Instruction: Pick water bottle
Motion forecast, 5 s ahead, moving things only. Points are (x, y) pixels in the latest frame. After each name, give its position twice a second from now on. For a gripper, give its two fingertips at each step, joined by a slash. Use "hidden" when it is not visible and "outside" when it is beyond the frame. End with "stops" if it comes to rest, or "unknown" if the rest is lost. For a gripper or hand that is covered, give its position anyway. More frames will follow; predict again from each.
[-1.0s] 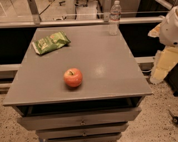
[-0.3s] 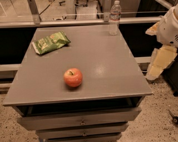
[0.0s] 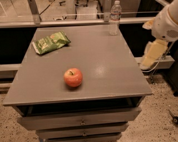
clear plastic water bottle: (115, 19) (115, 19) (115, 19) (115, 19) (115, 19) (115, 19) (115, 19) (115, 19) (115, 19) (112, 19) (110, 18)
robot gripper: (143, 68)/(143, 26) (128, 52)/(137, 18) (115, 42)/(131, 15) (114, 41)/(130, 14) (112, 39)/(129, 14) (109, 35)/(129, 12) (107, 32)/(128, 13) (105, 30)/(127, 14) (104, 29)/(124, 16) (105, 26)/(114, 19) (104, 25)/(110, 19)

